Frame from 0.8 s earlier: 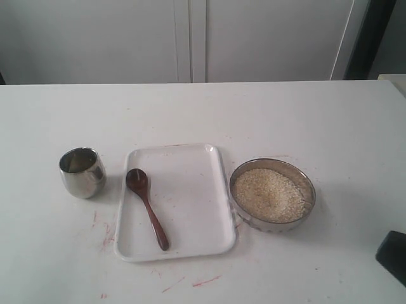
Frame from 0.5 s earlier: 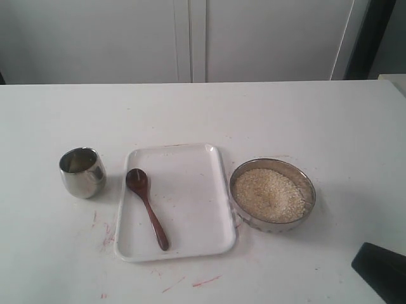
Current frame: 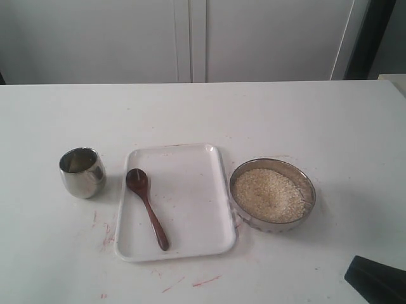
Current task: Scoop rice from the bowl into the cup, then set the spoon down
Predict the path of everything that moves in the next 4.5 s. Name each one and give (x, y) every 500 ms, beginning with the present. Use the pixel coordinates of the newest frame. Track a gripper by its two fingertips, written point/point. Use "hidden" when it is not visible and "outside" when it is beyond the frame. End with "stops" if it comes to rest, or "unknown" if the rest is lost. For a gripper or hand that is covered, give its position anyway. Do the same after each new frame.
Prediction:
robot's right gripper: (350, 271)/(350, 271) (350, 272)/(350, 272) (350, 272)/(350, 272) (383, 232)/(383, 232) outside outside stops

